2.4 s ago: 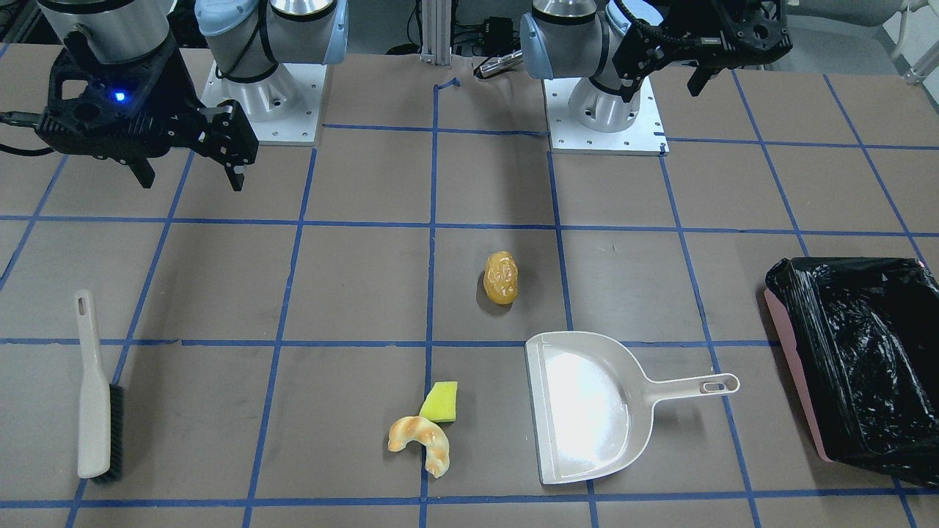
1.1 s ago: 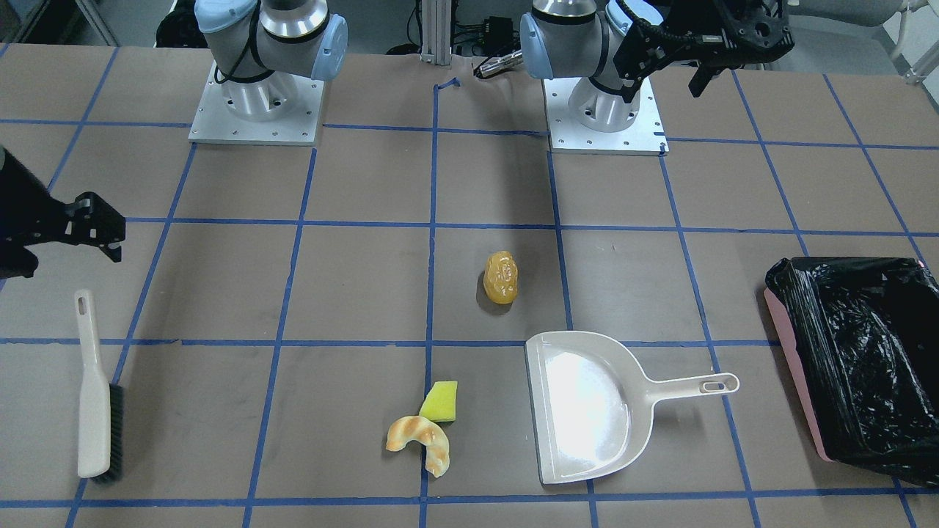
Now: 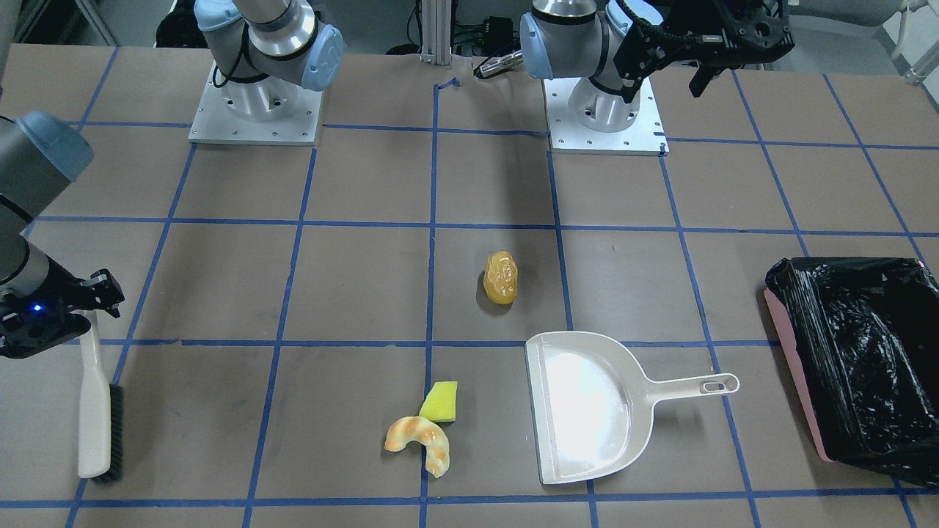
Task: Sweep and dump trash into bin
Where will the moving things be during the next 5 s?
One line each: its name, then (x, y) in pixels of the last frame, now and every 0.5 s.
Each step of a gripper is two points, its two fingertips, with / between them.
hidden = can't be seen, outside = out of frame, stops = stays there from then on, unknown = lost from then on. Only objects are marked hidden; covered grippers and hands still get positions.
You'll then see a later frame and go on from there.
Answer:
white hand brush: (97, 399) (109, 396) (183, 401) (266, 406) (380, 394) (483, 388) (548, 379) (556, 366) (544, 340) (507, 296) (470, 252)
white dustpan: (602, 403) (602, 403) (602, 403) (602, 403) (602, 403) (602, 403) (607, 404) (620, 405) stops
yellow sponge piece: (440, 402) (440, 402) (440, 402) (440, 402) (462, 397) (524, 383) (570, 374) (592, 370) (605, 368) stops
croissant: (420, 441) (420, 441) (420, 441) (420, 441) (451, 435) (539, 417) (598, 406) (615, 404) (625, 403) stops
robot's left gripper: (689, 95)/(627, 101) (689, 95)/(627, 101) (691, 102)/(628, 107) (728, 177)/(659, 167) (764, 276)/(702, 235) (758, 365)/(722, 308) (747, 396)/(720, 337) (740, 397)/(714, 339) (733, 411)/(709, 353) (739, 432)/(716, 374) (728, 431)/(708, 375)
robot's right gripper: (116, 313)/(68, 333) (97, 321)/(79, 328) (132, 314)/(113, 318) (269, 319)/(251, 320) (380, 311)/(364, 311) (469, 313)/(454, 314) (553, 299)/(538, 302) (569, 286)/(554, 290) (518, 251)/(503, 253) (479, 200)/(464, 197) (486, 172)/(473, 166)

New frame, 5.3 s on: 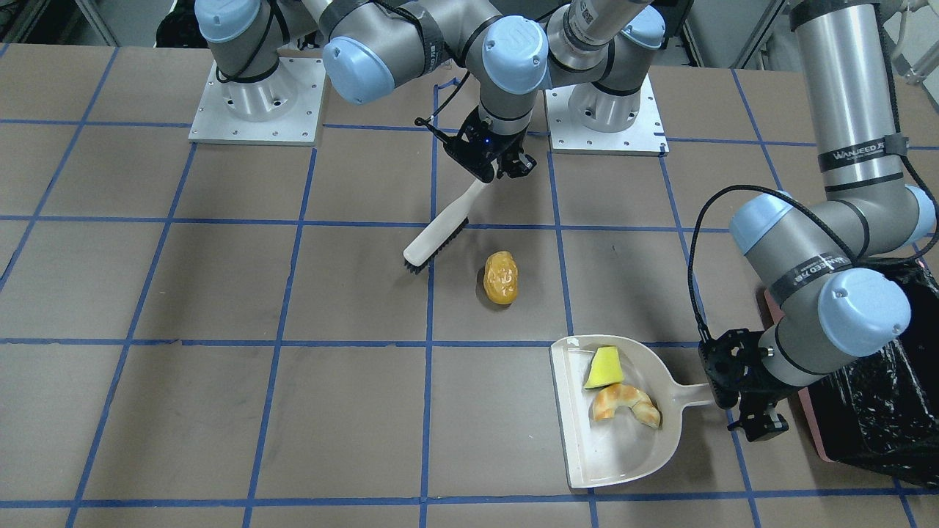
white hand brush: (446, 224) (453, 228) (460, 231) (466, 235) (472, 243) (487, 253) (525, 268) (523, 276) (521, 284) (513, 293) (382, 326)
white dustpan: (628, 406) (621, 380) (614, 353) (608, 326) (603, 301) (599, 282) (599, 282) (606, 287) (613, 292) (623, 296) (710, 280)
yellow sponge piece: (605, 368) (596, 351) (588, 334) (580, 315) (576, 291) (572, 272) (573, 270) (578, 274) (583, 278) (592, 281) (681, 271)
croissant: (625, 403) (618, 384) (610, 365) (604, 344) (599, 317) (596, 296) (598, 296) (608, 298) (618, 299) (632, 300) (716, 279)
golden-brown potato: (500, 277) (500, 277) (500, 277) (500, 277) (500, 277) (512, 284) (555, 307) (571, 314) (588, 321) (608, 326) (709, 312)
robot's left gripper: (730, 426)/(711, 374) (723, 404)/(715, 384) (720, 378)/(713, 359) (699, 317)/(694, 299) (693, 280)/(687, 263) (683, 267)/(677, 251) (685, 267)/(679, 251) (692, 269)/(686, 253) (704, 273)/(696, 258) (708, 276)/(699, 261) (762, 266)/(749, 251)
robot's right gripper: (499, 174)/(488, 165) (510, 180)/(500, 171) (520, 187)/(510, 178) (521, 190)/(511, 180) (521, 190)/(511, 181) (530, 201)/(519, 194) (544, 200)/(530, 199) (565, 208)/(551, 210) (549, 211)/(534, 213) (515, 225)/(501, 225) (419, 281)/(402, 278)

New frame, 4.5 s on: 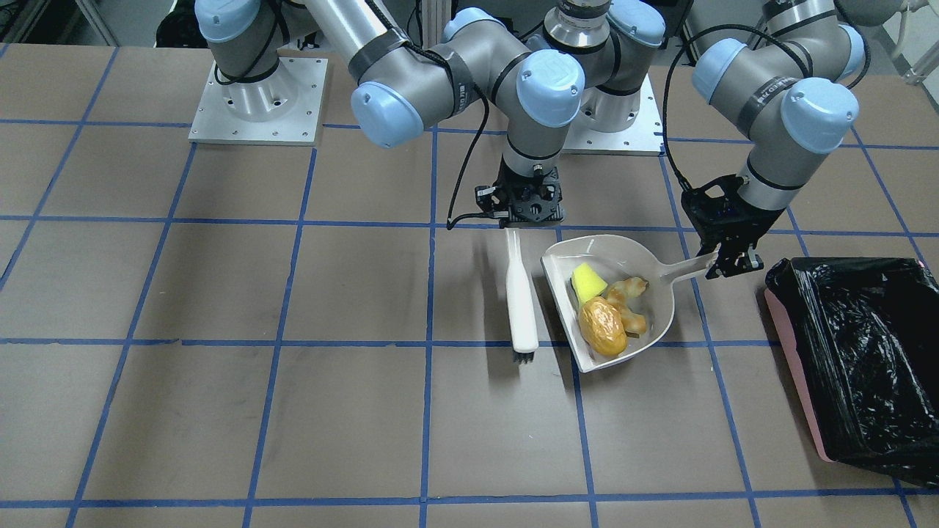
white hand brush: (519, 292) (388, 325) (257, 358) (126, 390) (110, 393) (104, 393) (98, 393) (100, 386) stops
white dustpan: (619, 296) (706, 281) (794, 266) (881, 251) (895, 256) (903, 264) (911, 272) (916, 258) (919, 272) (913, 290) (888, 314)
yellow sponge piece: (588, 282) (677, 272) (766, 262) (854, 252) (877, 259) (894, 268) (911, 277) (866, 337) (887, 341) (901, 343) hidden
croissant: (628, 301) (712, 280) (797, 260) (881, 239) (902, 253) (918, 271) (934, 288) (907, 315) (875, 336) (854, 349) hidden
golden-brown potato: (603, 327) (705, 312) (806, 298) (908, 283) (921, 292) (927, 303) (932, 314) (860, 374) (859, 377) (858, 378) hidden
robot's left gripper: (708, 276)/(699, 261) (756, 268)/(744, 252) (874, 218)/(857, 203) outside/(929, 179) outside outside outside outside outside outside outside
robot's right gripper: (518, 223)/(503, 224) (425, 278)/(409, 275) (265, 314)/(248, 311) (153, 315)/(135, 314) (129, 311)/(111, 310) (132, 313)/(114, 312) (124, 312)/(105, 311) (137, 315)/(83, 312) (129, 321)/(64, 317) stops

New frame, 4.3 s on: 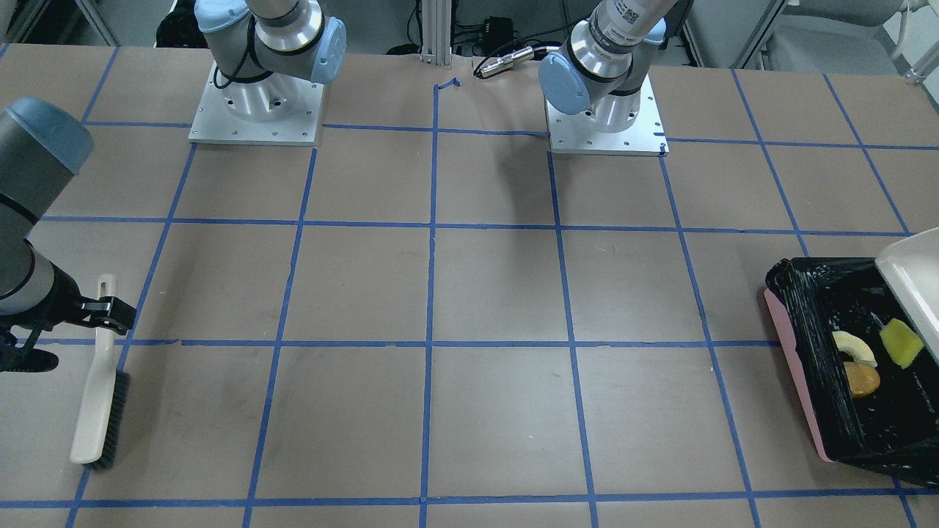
white dustpan: (921, 282) (896, 306) (871, 331) (796, 367) (668, 417) (614, 420) (603, 415) (602, 410) stops
robot's left gripper: outside outside outside (923, 361)/(907, 339) (774, 412)/(764, 389) (708, 428)/(702, 406) (697, 419)/(693, 398) (696, 413)/(692, 393) (697, 417)/(689, 383) (709, 425)/(692, 367) (697, 403)/(668, 345)
robot's right gripper: (123, 328)/(55, 324) (131, 327)/(63, 324) (132, 329)/(64, 325) (156, 340)/(84, 332) (223, 320)/(150, 306) (253, 303)/(180, 290) (257, 300)/(184, 287) stops

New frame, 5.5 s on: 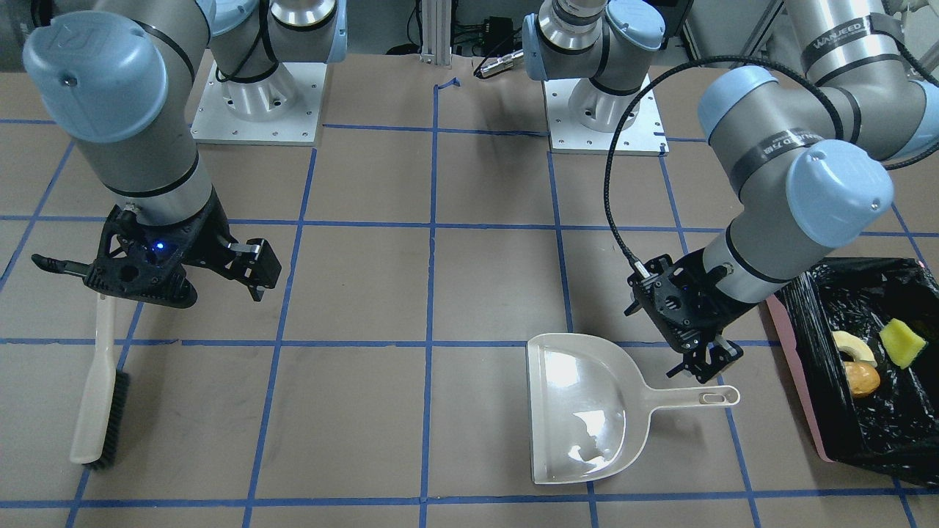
robot's left gripper: (668, 371)/(629, 315) (646, 331)/(597, 283) (643, 298)/(585, 262) (644, 282)/(582, 256) (643, 274)/(581, 253) (646, 273)/(583, 253) (656, 266)/(592, 250) (671, 251)/(604, 238) (678, 248)/(610, 237) stops

